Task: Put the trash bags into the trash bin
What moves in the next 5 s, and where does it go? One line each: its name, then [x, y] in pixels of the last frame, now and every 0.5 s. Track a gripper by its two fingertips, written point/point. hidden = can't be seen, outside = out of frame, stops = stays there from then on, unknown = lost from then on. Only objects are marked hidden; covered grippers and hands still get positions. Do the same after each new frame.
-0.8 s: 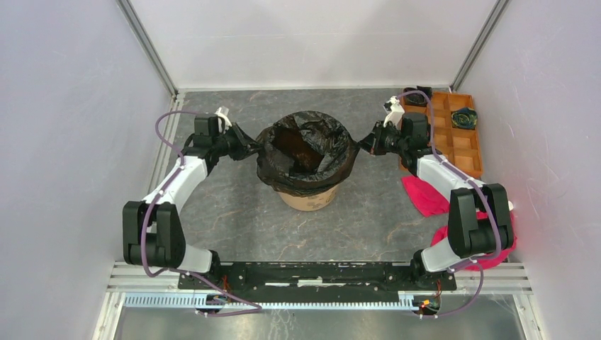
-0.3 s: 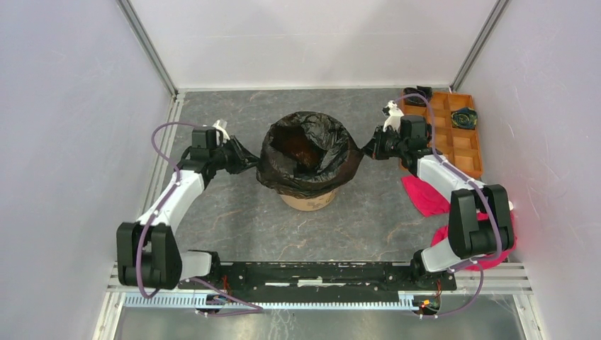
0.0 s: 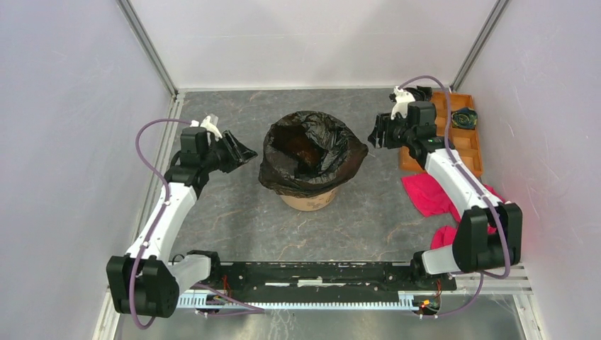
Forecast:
tan round trash bin: [308, 162] [312, 160] [315, 156] stops
robot's left gripper: [247, 159]/[255, 154] [246, 170]/[259, 161] [273, 182]/[285, 175] [261, 188]/[277, 179] [266, 174]/[280, 167] [275, 189]/[286, 183] [271, 190]/[283, 183] [258, 191]/[274, 184] [261, 190]/[277, 183] stops
robot's right gripper: [370, 138]/[384, 136] [358, 171]/[376, 166] [336, 182]/[352, 176] [355, 186]/[375, 179] [340, 176]/[358, 167] [349, 177]/[370, 168] [315, 117]/[322, 111] [333, 124]/[336, 123] [305, 144]/[319, 132] [296, 137]/[316, 122] [333, 140]/[339, 136]

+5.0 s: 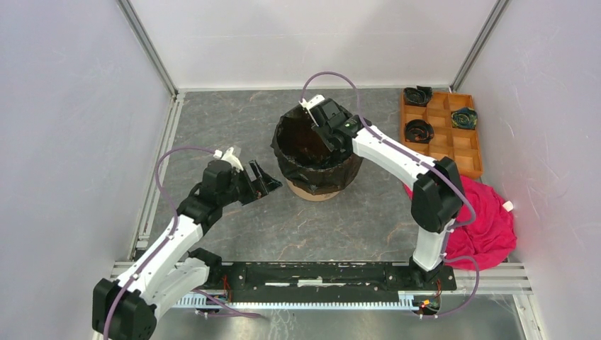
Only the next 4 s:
black trash bag: [317, 148] [316, 148] [317, 147] [318, 147] [318, 147] [324, 140] [344, 116] [355, 103] [361, 97]
tan round trash bin: [316, 153] [316, 153] [317, 152] [317, 151] [317, 151] [323, 144] [344, 122] [355, 110] [360, 105]
robot's left gripper: [264, 191]/[280, 184] [264, 192]/[280, 184] [264, 192]/[280, 184] [265, 193]/[281, 185] [271, 200]/[287, 192] [278, 196]/[295, 188] [304, 159]/[320, 151] [318, 142]/[334, 133] [288, 147]/[306, 140]
robot's right gripper: [334, 141]/[340, 136] [300, 157]/[310, 149] [314, 154]/[327, 145] [306, 150]/[324, 136] [327, 148]/[352, 131] [360, 165]/[388, 149] [370, 163]/[400, 148] [373, 164]/[404, 150] [376, 162]/[407, 149]

